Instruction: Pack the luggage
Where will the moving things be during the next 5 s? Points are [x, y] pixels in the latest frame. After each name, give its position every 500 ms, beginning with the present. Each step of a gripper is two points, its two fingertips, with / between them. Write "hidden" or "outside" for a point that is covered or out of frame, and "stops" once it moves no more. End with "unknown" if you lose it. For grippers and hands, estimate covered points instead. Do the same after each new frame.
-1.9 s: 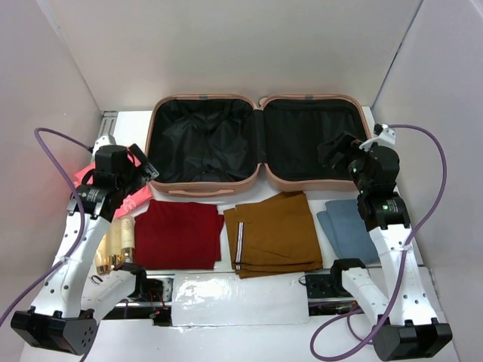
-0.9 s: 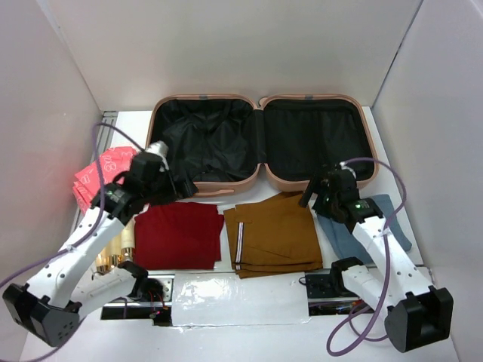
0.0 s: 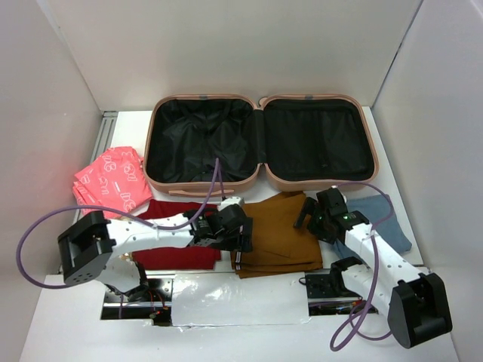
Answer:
folded brown trousers: [273, 236] [275, 236] [277, 236] [281, 220] [238, 176] [183, 121] [199, 135] [182, 135] [198, 146] [209, 154] [213, 156]
robot's left gripper: [228, 247]/[251, 249] [234, 250]/[249, 252] [241, 251]/[249, 252] [252, 239]/[257, 240] [232, 204]/[238, 206] [158, 136]/[163, 134] [181, 145]/[186, 144] [164, 135]/[169, 134] [176, 138]/[181, 137] [187, 156]/[203, 154] [170, 153]/[194, 147]
robot's right gripper: [295, 225]/[317, 236] [288, 229]/[310, 236] [299, 229]/[300, 229] [283, 204]/[286, 203] [216, 165]/[219, 164] [181, 106]/[184, 105] [214, 131]/[217, 132] [172, 124]/[174, 124] [219, 141]/[220, 142] [237, 155]/[239, 156] [240, 151]/[242, 152]

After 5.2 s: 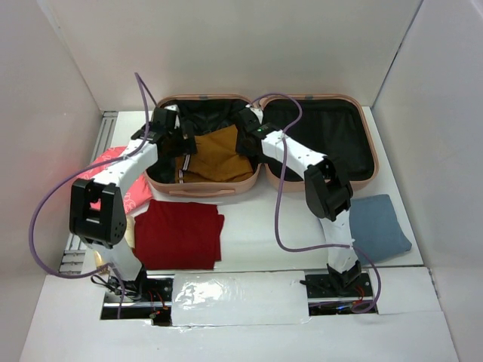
pink patterned garment: [112, 184] [112, 184] [112, 184] [112, 184] [112, 184] [112, 184] [112, 184] [112, 184] [112, 185] [112, 183] [112, 173]
robot's left gripper: [173, 155]/[195, 151] [192, 163]/[195, 162] [184, 164]/[203, 163] [171, 148]/[193, 143] [181, 158]/[202, 155] [182, 162]/[203, 158] [147, 143]/[170, 134] [115, 157]/[134, 142] [122, 169]/[141, 157] [122, 172]/[137, 163] [125, 168]/[125, 168]
robot's right gripper: [241, 152]/[244, 153] [239, 153]/[251, 155] [228, 134]/[249, 134] [229, 134]/[240, 133] [233, 143]/[243, 141] [230, 142]/[248, 139] [230, 137]/[254, 132] [240, 149]/[265, 144] [245, 156]/[269, 151] [249, 158]/[273, 154] [253, 154]/[279, 151]

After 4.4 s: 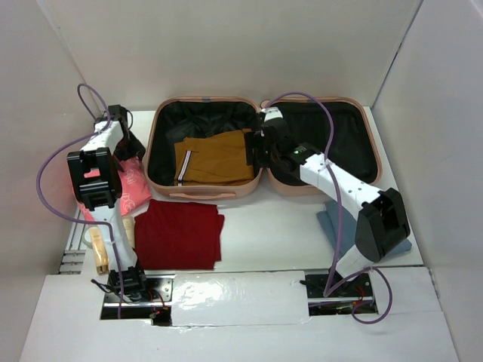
pink patterned garment: [112, 186] [112, 176] [112, 166] [184, 150] [199, 158] [199, 159] [198, 158] [198, 157] [215, 151] [217, 153] [217, 155]
robot's left gripper: [121, 172]/[139, 161] [127, 168]/[127, 168] [113, 145]/[113, 145] [200, 134]/[200, 134] [203, 165]/[223, 172] [156, 154]/[180, 149] [159, 170]/[181, 163] [178, 168]/[178, 168] [194, 156]/[194, 156] [199, 160]/[199, 160] [182, 161]/[203, 156]
robot's right gripper: [248, 156]/[272, 151] [252, 157]/[277, 154] [256, 153]/[282, 151] [258, 152]/[283, 152] [258, 149]/[281, 150] [225, 143]/[246, 141] [215, 160]/[233, 157] [217, 164]/[220, 163] [234, 153]/[235, 153] [239, 161]/[241, 161] [230, 158]/[247, 155]

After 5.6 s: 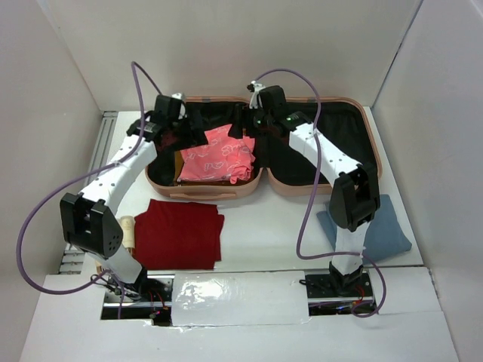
folded blue garment: [364, 229] [364, 229] [364, 229] [364, 229] [364, 229] [355, 229] [307, 229] [265, 229] [265, 229] [265, 229] [274, 228]
robot's left gripper: [183, 147]/[206, 142] [192, 171]/[211, 167] [186, 161]/[208, 156] [173, 179]/[196, 173] [173, 185]/[197, 179] [172, 185]/[196, 180] [169, 185]/[193, 180] [170, 189]/[194, 184] [219, 222]/[241, 224] [227, 239]/[250, 240] [234, 234]/[256, 234]
robot's right gripper: [228, 135]/[244, 133] [235, 155]/[244, 156] [231, 141]/[250, 138] [292, 183]/[317, 190] [326, 206]/[348, 221] [323, 214]/[341, 230] [264, 214]/[284, 225] [231, 207]/[253, 215] [285, 205]/[306, 219] [298, 206]/[317, 222] [298, 206]/[317, 220]

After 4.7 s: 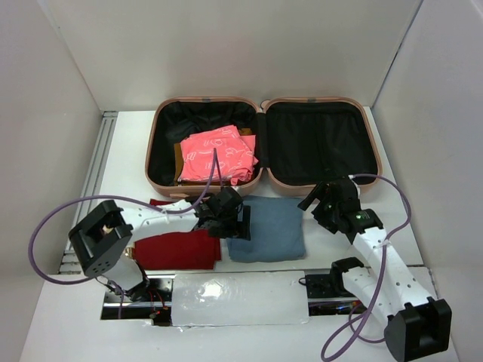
folded blue garment: [266, 229] [280, 227] [287, 224] [281, 210] [282, 166] [259, 128] [238, 110] [228, 111] [221, 116] [219, 117] [218, 119]
robot's left gripper: [226, 237]/[249, 238] [247, 232]/[260, 233] [261, 228]/[261, 228] [277, 198]/[277, 198] [286, 156]/[286, 156] [252, 102]/[252, 102] [231, 97]/[231, 97] [212, 99]/[212, 99] [201, 115]/[201, 115] [197, 123]/[199, 123] [184, 96]/[205, 98]
robot's right gripper: [299, 206]/[318, 221] [298, 207]/[317, 221] [308, 201]/[326, 217] [316, 195]/[334, 212] [316, 194]/[334, 212] [316, 192]/[334, 209] [310, 191]/[329, 206] [308, 188]/[328, 202] [307, 187]/[328, 201] [308, 188]/[330, 200] [311, 181]/[333, 192]

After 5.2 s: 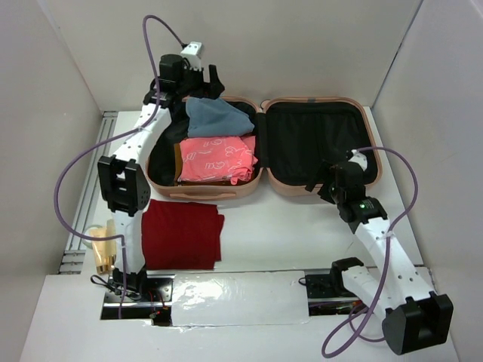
robot's left gripper: [202, 83]/[222, 87] [205, 117]/[223, 118] [204, 118]/[222, 118] [235, 104]/[255, 109] [239, 127]/[257, 132] [233, 124]/[253, 129] [189, 101]/[209, 102] [196, 116]/[203, 116] [198, 121]/[198, 121] [187, 122]/[206, 119] [169, 126]/[193, 119]
robot's right gripper: [308, 181]/[331, 192] [307, 176]/[332, 184] [309, 175]/[334, 184] [308, 174]/[333, 183] [309, 175]/[334, 184] [309, 175]/[334, 184] [307, 176]/[332, 184] [303, 179]/[328, 187] [303, 179]/[328, 187] [302, 175]/[327, 182] [258, 188]/[284, 186]

